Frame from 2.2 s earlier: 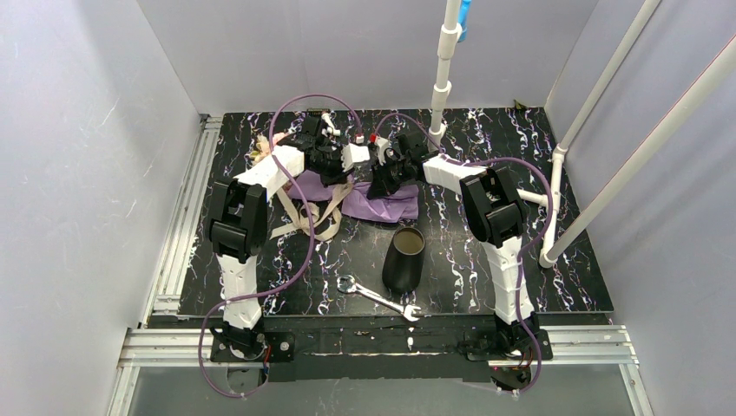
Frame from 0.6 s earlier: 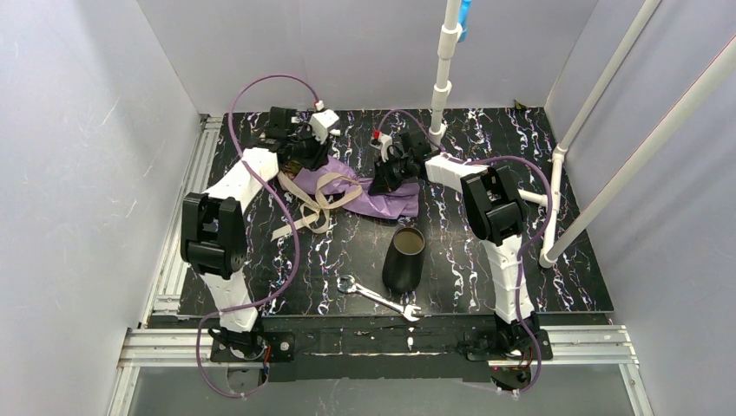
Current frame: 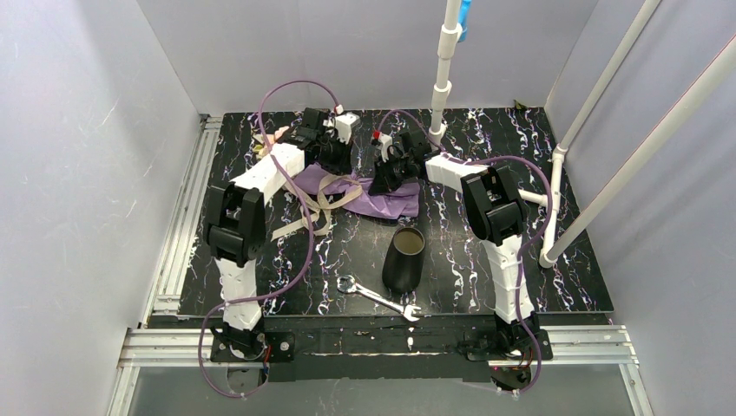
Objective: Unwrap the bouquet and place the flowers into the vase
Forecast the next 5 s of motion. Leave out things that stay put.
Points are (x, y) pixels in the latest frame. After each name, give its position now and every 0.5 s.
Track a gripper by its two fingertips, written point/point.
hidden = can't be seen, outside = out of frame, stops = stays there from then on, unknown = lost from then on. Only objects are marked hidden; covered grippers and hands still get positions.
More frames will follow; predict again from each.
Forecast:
beige ribbon: (321, 203) (321, 207) (320, 207) (319, 207) (319, 207) (319, 205) (319, 207) (320, 207) (321, 206) (317, 192) (315, 189)
robot's left gripper: (351, 172)/(353, 172) (350, 182)/(354, 183) (350, 181)/(355, 183) (351, 181)/(352, 182) (338, 170)/(339, 170) (343, 163)/(349, 165) (349, 178)/(357, 180) (350, 179)/(351, 179) (347, 175)/(348, 175) (318, 149)/(319, 149) (299, 153)/(300, 153)

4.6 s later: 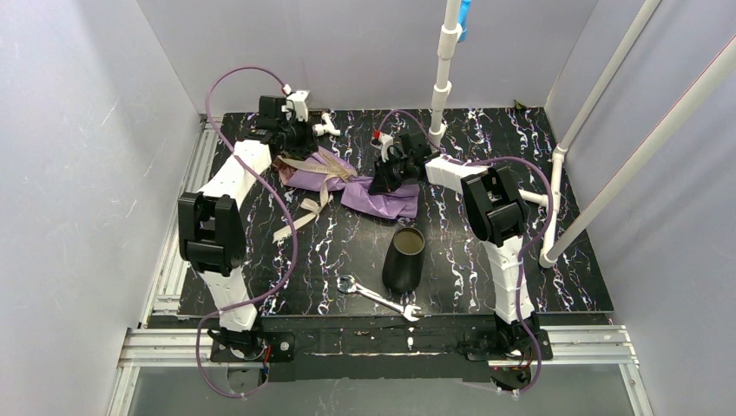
beige ribbon: (316, 187) (315, 190) (314, 192) (313, 194) (314, 196) (311, 195) (336, 177) (337, 179) (331, 187) (328, 182) (334, 174)
robot's left gripper: (316, 148)/(317, 148) (299, 156)/(300, 156) (296, 190)/(304, 195) (328, 169)/(334, 178) (330, 182)/(334, 189) (327, 179)/(332, 186) (335, 160)/(336, 161) (366, 107)/(368, 109) (322, 151)/(337, 160) (343, 177)/(352, 186) (358, 117)/(360, 118)

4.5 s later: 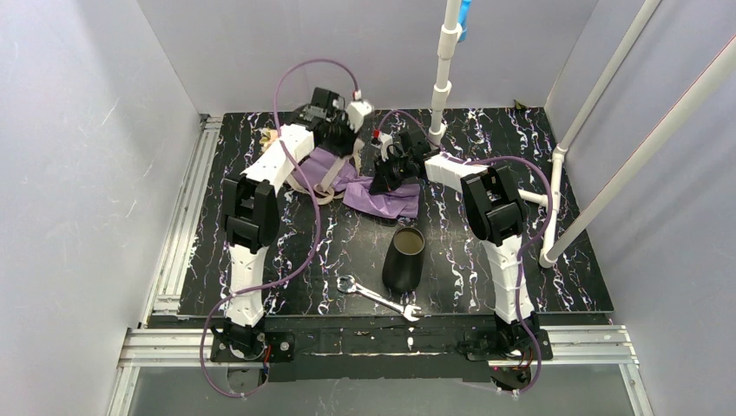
beige ribbon: (328, 179) (334, 173) (341, 167) (348, 160) (345, 158) (341, 155) (321, 127) (301, 106) (283, 93) (270, 108) (282, 109)
robot's left gripper: (352, 153)/(353, 153) (326, 116)/(351, 127) (306, 167)/(320, 184) (318, 183)/(320, 202) (318, 196)/(319, 197) (315, 136)/(315, 137) (287, 48)/(288, 49) outside outside outside (265, 9)/(266, 10)
robot's right gripper: (371, 192)/(372, 191) (371, 192)/(372, 191) (371, 192)/(372, 191) (372, 192)/(372, 191) (372, 192)/(372, 191) (372, 192)/(372, 191) (372, 192)/(373, 191) (372, 191)/(373, 191) (370, 192)/(374, 189) (366, 189)/(380, 179) (366, 187)/(380, 175)

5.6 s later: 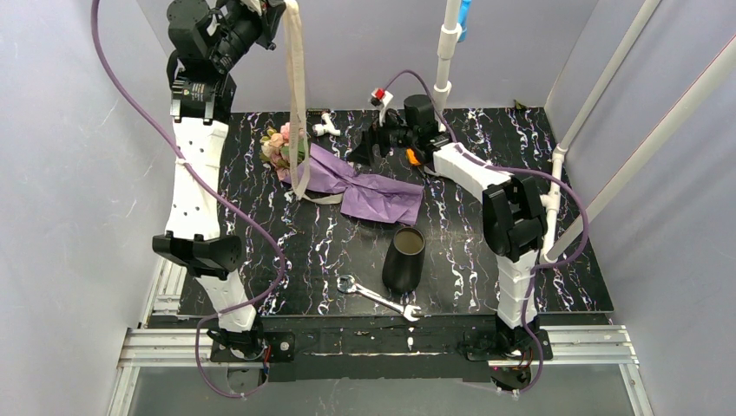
beige ribbon: (298, 109) (309, 106) (321, 103) (335, 99) (352, 94) (355, 99) (351, 108) (321, 103) (286, 117) (250, 139) (234, 177)
robot's left gripper: outside/(287, 1) (328, 1)/(329, 2) outside (254, 129)/(281, 132) (279, 68)/(309, 83) (328, 69)/(354, 88) (358, 81)/(367, 86) (315, 67)/(316, 67) (282, 33)/(283, 34) (219, 79)/(221, 80) (223, 208)/(225, 208)
robot's right gripper: (345, 157)/(358, 141) (313, 127)/(319, 111) (319, 119)/(319, 119) (330, 50)/(330, 50) (339, 25)/(339, 25) (337, 33)/(337, 33) (337, 38)/(337, 38) (332, 73)/(351, 64) (345, 76)/(369, 52) (346, 132)/(359, 103) (346, 160)/(354, 130)

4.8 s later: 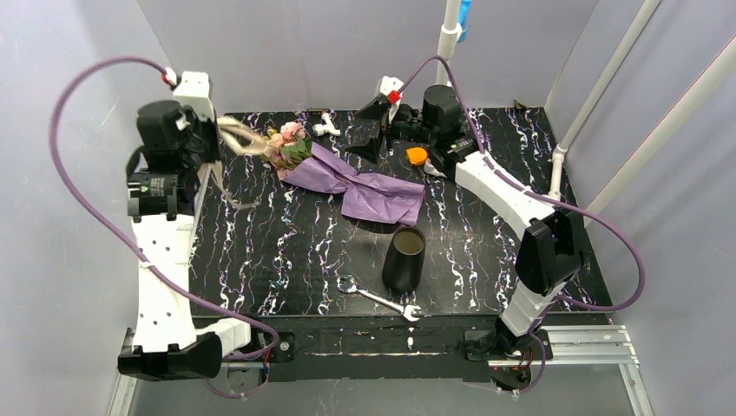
beige ribbon: (232, 149) (237, 206) (241, 263) (239, 280) (239, 282) (234, 283) stops
purple and pink wrapping paper: (354, 187) (354, 187) (354, 187) (354, 187) (355, 188) (356, 188) (359, 190) (355, 190) (347, 188) (338, 186) (335, 186)
pink flowers with green stems: (289, 149) (289, 149) (289, 149) (289, 149) (289, 149) (291, 148) (290, 148) (287, 147) (282, 144) (278, 141) (275, 141)
robot's left gripper: (215, 134)/(217, 134) (217, 224)/(219, 224) (223, 279)/(224, 279) (220, 219)/(248, 234) (305, 163)/(316, 191) (318, 164)/(321, 178) (313, 178)/(314, 187) (302, 181)/(303, 182) (284, 188)/(284, 189) (270, 188)/(270, 189) (268, 162)/(272, 180)
robot's right gripper: (344, 145)/(354, 115) (350, 167)/(357, 138) (353, 174)/(361, 147) (354, 179)/(360, 153) (362, 194)/(367, 175) (365, 200)/(369, 181) (363, 213)/(366, 198) (355, 184)/(355, 184) (364, 158)/(364, 158) (381, 142)/(381, 142) (390, 158)/(390, 158)

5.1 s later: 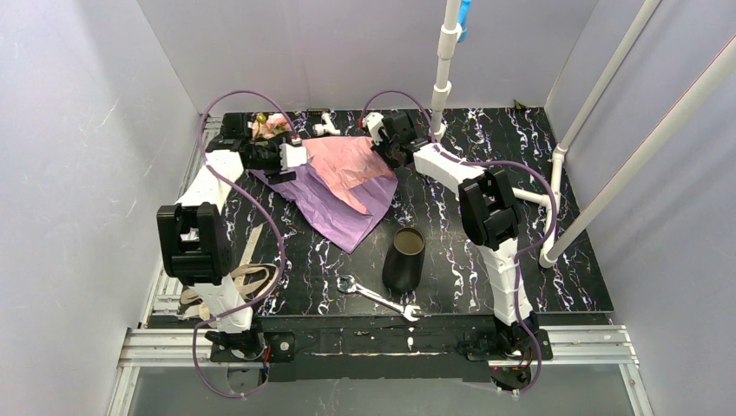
purple and pink wrapping paper: (335, 186) (335, 186) (335, 187) (322, 196) (309, 200) (299, 197) (294, 200) (298, 198) stops
robot's left gripper: (295, 151)/(297, 175) (321, 166)/(316, 187) (312, 172)/(312, 174) (247, 230)/(247, 231) (217, 253)/(217, 254) (205, 227)/(209, 243) (186, 153)/(211, 171) (265, 171)/(285, 174) (279, 188)/(299, 183) (304, 193)/(305, 193) (285, 188)/(297, 188)
robot's right gripper: (390, 158)/(390, 158) (390, 158)/(390, 158) (391, 162)/(391, 162) (395, 165)/(395, 165) (397, 164)/(397, 164) (385, 165)/(397, 156) (378, 161)/(399, 144) (367, 150)/(384, 132) (369, 160)/(377, 150) stops

